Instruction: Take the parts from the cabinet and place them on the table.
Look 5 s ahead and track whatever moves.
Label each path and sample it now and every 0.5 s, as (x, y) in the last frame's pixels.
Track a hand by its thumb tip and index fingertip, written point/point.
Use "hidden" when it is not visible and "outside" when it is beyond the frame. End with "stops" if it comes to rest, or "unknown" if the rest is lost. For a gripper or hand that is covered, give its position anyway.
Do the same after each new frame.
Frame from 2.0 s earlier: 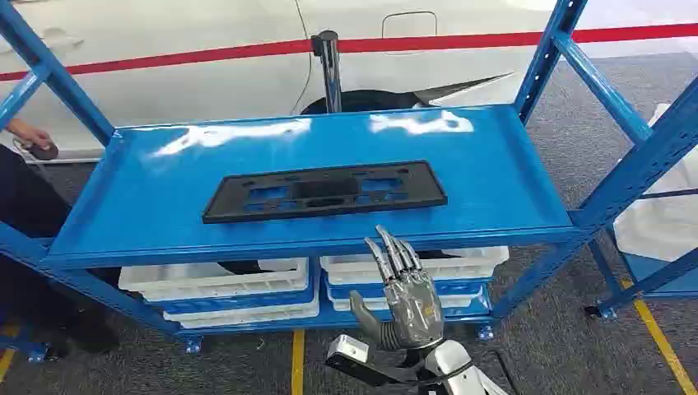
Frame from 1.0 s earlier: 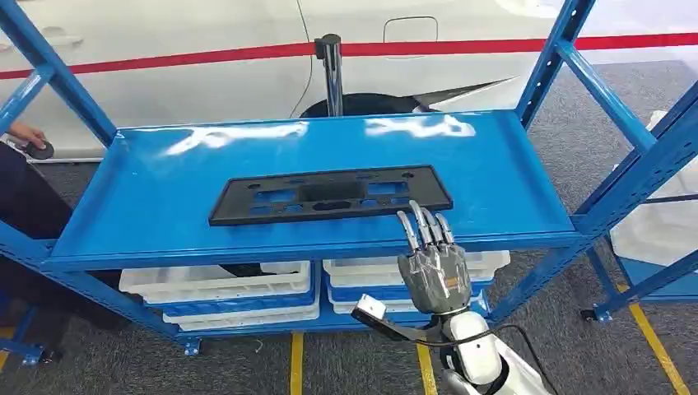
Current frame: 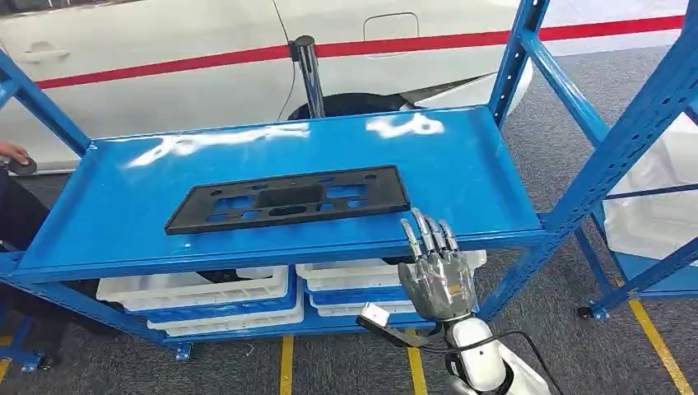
black license plate holder: (289, 201) (304, 200) (324, 202) (345, 204) (341, 232) (330, 266) (327, 295) (353, 304) (380, 312) (409, 313) (436, 307)
right robot hand: (402, 265)/(402, 220) (382, 275)/(393, 227) (377, 276)/(387, 227) (372, 277)/(383, 226) (372, 281)/(382, 231) (373, 286)/(382, 236) (376, 290)/(384, 241) (386, 286)/(389, 239) (395, 283)/(395, 237) (398, 280)/(396, 236) (399, 278)/(396, 233)
human hand on the right: (28, 154)/(25, 165) (38, 146)/(36, 156) (69, 131)/(66, 140) (114, 106)/(112, 115) (118, 111)/(115, 122) (112, 125)/(107, 137) (108, 137)/(103, 149) (115, 142)/(109, 155) (123, 147)/(115, 160) (138, 147)/(132, 160) (156, 143)/(150, 154)

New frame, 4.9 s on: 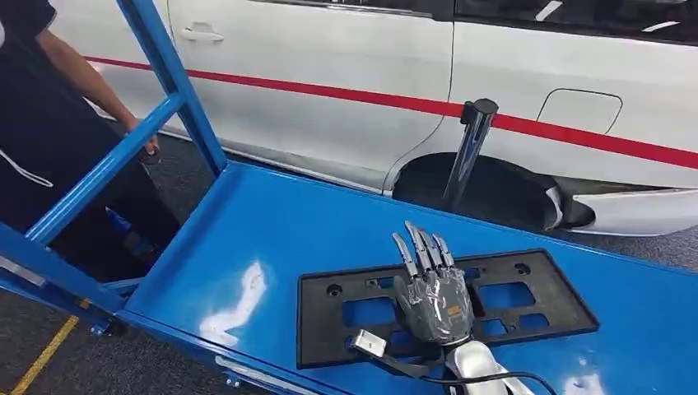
black license plate holder: (438, 308) (428, 305) (399, 297) (385, 267) (378, 240) (372, 220) (381, 219) stops
white handheld controller: hidden hidden hidden hidden hidden (9, 7) (22, 7) (24, 12) (30, 23) (36, 33) (41, 44)
right robot hand: (398, 278)/(395, 234) (401, 276)/(400, 232) (395, 268)/(396, 223) (400, 265)/(399, 220) (401, 270)/(399, 224) (400, 274)/(398, 228) (396, 279)/(382, 238) (398, 284)/(377, 240) (412, 276)/(394, 233) (425, 269)/(410, 226) (438, 262)/(426, 219)
human hand on the right: (157, 143)/(150, 154) (153, 144)/(147, 156) (143, 144)/(137, 155) (142, 126)/(137, 137) (149, 117)/(144, 128) (155, 112)/(150, 123) (156, 108)/(152, 118) stops
human hand on the left: outside outside outside outside outside (13, 1)/(9, 19) (33, 0)/(25, 15) (32, 3)/(29, 22) (42, 11)/(37, 33) (53, 19)/(44, 45) (63, 27)/(51, 57)

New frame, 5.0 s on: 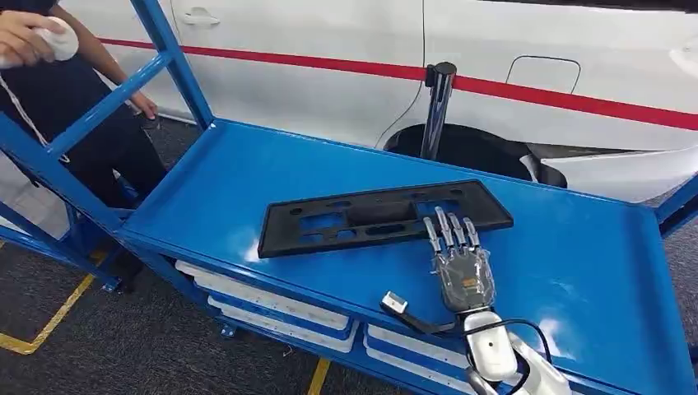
white handheld controller: (41, 44) (42, 31) (43, 18) (44, 10) hidden hidden (46, 8) (51, 11) (57, 35) (65, 28) hidden
right robot hand: (438, 262)/(426, 219) (445, 257)/(437, 213) (451, 253)/(447, 208) (443, 251)/(437, 208) (415, 254)/(395, 217) (405, 244)/(383, 207) (402, 245)/(379, 210) (404, 246)/(381, 213) (408, 246)/(387, 214) (418, 243)/(398, 215) (421, 243)/(401, 215)
human hand on the left: (63, 27)/(51, 57) (63, 17)/(51, 40) (62, 6)/(51, 24) (62, 0)/(51, 14) outside outside (68, 0)/(52, 14) (82, 0)/(60, 19) (92, 25)/(63, 45) (104, 19)/(76, 39) outside

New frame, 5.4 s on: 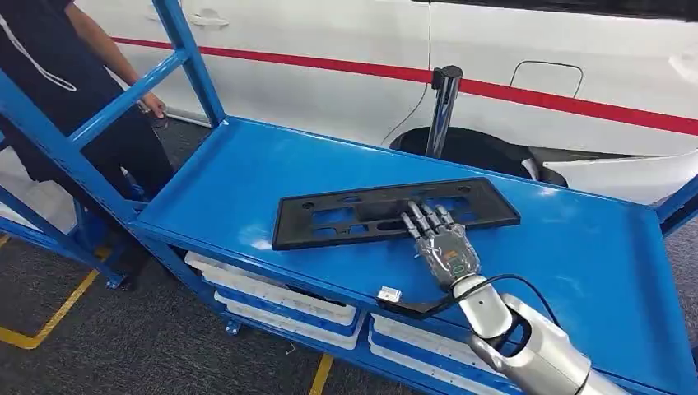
black license plate holder: (393, 214) (389, 215) (388, 215) (379, 206) (358, 184) (337, 163) (333, 177) (322, 195) (308, 212) (300, 213) (332, 146)
right robot hand: (423, 242)/(404, 215) (469, 225)/(458, 197) (477, 221)/(469, 195) (468, 223)/(465, 201) (447, 230)/(449, 208) (426, 237)/(434, 215) (443, 234)/(448, 211) (433, 239)/(436, 216) (414, 247)/(416, 224) (402, 244)/(406, 223) (441, 203)/(448, 184)
human hand on the right: (165, 107)/(160, 118) (160, 106)/(156, 117) (160, 105)/(156, 115) (161, 105)/(157, 115) (161, 105)/(157, 115) (161, 106)/(157, 116) (153, 95)/(148, 105) (155, 96)/(150, 106) (160, 100)/(154, 111) stops

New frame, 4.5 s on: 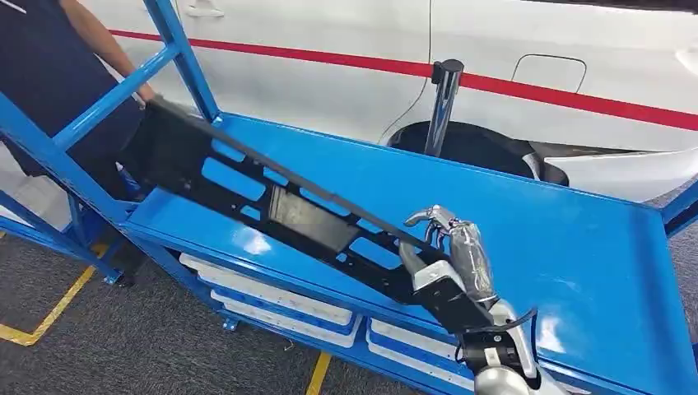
black license plate holder: (300, 213) (332, 146) (342, 131) (306, 168) (276, 169) (321, 163) (424, 130) (486, 125) (518, 126) (545, 127) (573, 129)
right robot hand: (402, 244)/(406, 223) (441, 203)/(448, 184) (453, 193)/(460, 174) (405, 216)/(411, 197) (375, 220)/(380, 206) (415, 220)/(423, 205) (505, 221)/(516, 209) (547, 236)/(558, 226) (556, 241)/(569, 233) (561, 243)/(576, 235) (566, 244)/(582, 238)
human hand on the right: (158, 99)/(153, 109) (161, 103)/(155, 113) (162, 104)/(156, 113) (152, 91)/(146, 102) (143, 86)/(137, 96) (160, 102)/(152, 111) (161, 105)/(153, 115) (164, 102)/(156, 112) stops

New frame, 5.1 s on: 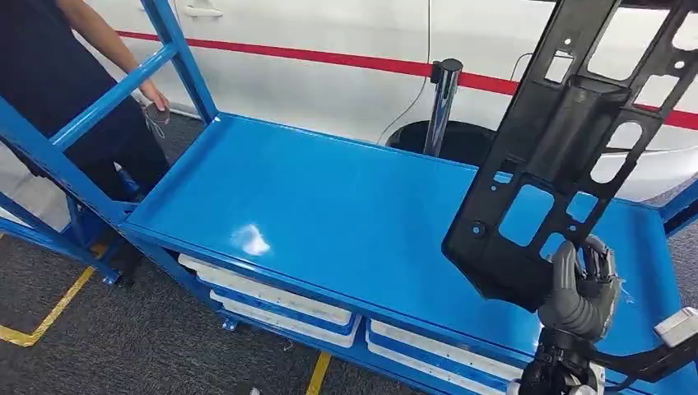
black license plate holder: (578, 129) (563, 124) (556, 126) (552, 127) (553, 127) (545, 128) (532, 129) (520, 133) (516, 144) (522, 148) (530, 150)
right robot hand: (567, 244)/(583, 239) (556, 242)/(574, 236) (551, 242)/(569, 236) (548, 243)/(566, 237) (548, 245)/(567, 239) (543, 247)/(562, 241) (534, 251)/(554, 243) (528, 254)/(548, 245) (527, 259)/(548, 250) (532, 259)/(553, 251) (539, 258)/(559, 250)
human hand on the right: (168, 101)/(161, 110) (168, 103)/(160, 111) (167, 103)/(159, 112) (164, 97)/(155, 107) (156, 85)/(148, 94) (172, 73)/(164, 81) (203, 61)/(195, 69) (243, 50)/(235, 58) (317, 39)/(309, 47) (394, 44)/(387, 51) (472, 52)/(465, 59)

